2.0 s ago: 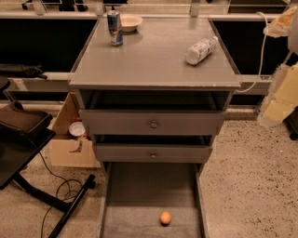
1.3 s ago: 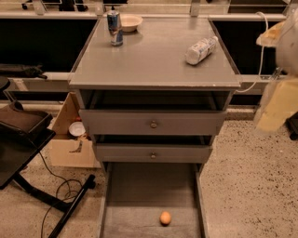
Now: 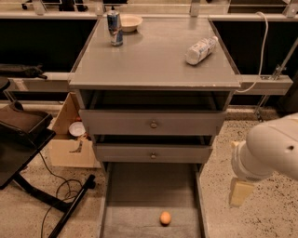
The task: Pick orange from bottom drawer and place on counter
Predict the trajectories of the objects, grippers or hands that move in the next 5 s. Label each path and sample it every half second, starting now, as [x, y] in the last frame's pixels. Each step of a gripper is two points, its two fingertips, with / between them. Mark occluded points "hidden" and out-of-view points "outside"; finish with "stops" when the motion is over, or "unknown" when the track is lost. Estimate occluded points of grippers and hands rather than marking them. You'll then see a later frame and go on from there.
robot gripper with tan fingers: [234, 206]/[233, 143] [229, 212]/[229, 151] [224, 218]/[225, 159] [214, 222]/[215, 167] [195, 222]/[196, 174] [181, 222]/[181, 179] [176, 224]/[178, 182] [172, 227]/[176, 185] [168, 230]/[171, 190] [165, 231]/[166, 195] [163, 228]/[164, 200]

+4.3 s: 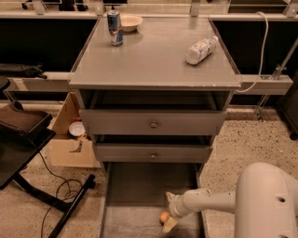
orange: [165, 218] [165, 217] [165, 216] [166, 212] [171, 202] [175, 191] [182, 160] [181, 139] [180, 123] [175, 102] [173, 80]
robot gripper with tan fingers: [165, 232]/[167, 193] [164, 229]/[165, 198] [162, 226]/[163, 204] [163, 221]/[162, 204] [167, 212]/[166, 194] [172, 202]/[169, 184] [178, 171]/[175, 153] [177, 150]/[173, 132] [176, 134]/[171, 117] [171, 113]/[166, 96] [169, 92]/[164, 73]

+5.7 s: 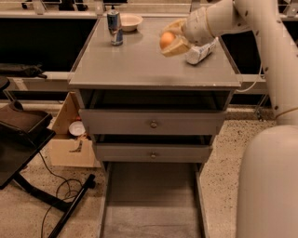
orange: [168, 41] [152, 48] [136, 55] [138, 53] [138, 54] [136, 54] [132, 53] [131, 50] [128, 52] [127, 53] [130, 52]
robot gripper with tan fingers: [163, 53]/[161, 35] [146, 58]/[146, 43] [128, 63]/[131, 50] [131, 61]/[134, 48] [130, 63]/[134, 48] [129, 65]/[135, 45] [130, 67]/[139, 38] [130, 69]/[139, 36] [130, 71]/[139, 35] [142, 49]/[145, 20] outside

